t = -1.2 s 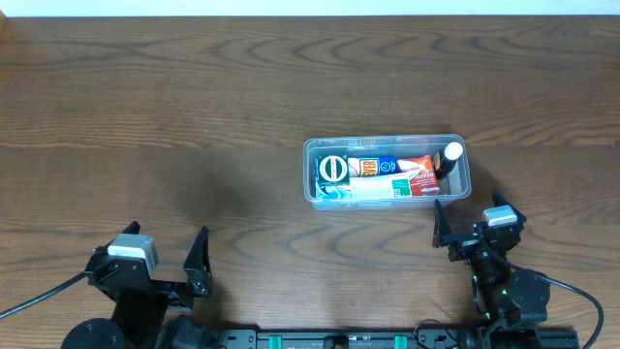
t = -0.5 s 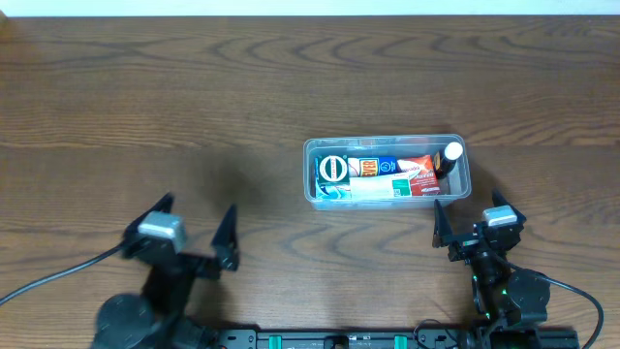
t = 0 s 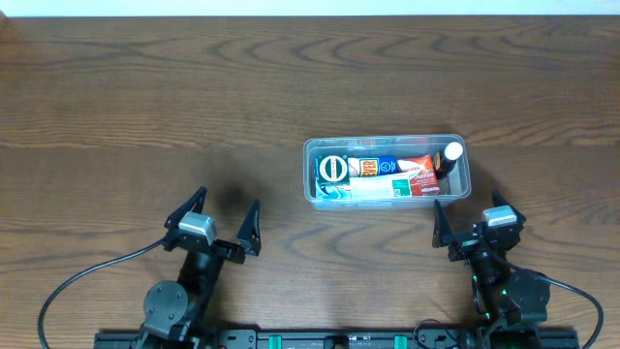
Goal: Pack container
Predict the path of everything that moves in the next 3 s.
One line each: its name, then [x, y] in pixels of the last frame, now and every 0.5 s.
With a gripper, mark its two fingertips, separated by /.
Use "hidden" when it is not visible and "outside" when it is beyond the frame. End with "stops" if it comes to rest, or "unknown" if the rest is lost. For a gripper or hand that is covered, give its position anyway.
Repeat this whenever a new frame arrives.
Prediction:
robot's left gripper: [204, 188]/[255, 201] [194, 193]/[245, 204] [189, 192]/[241, 204] [171, 193]/[224, 200] stops

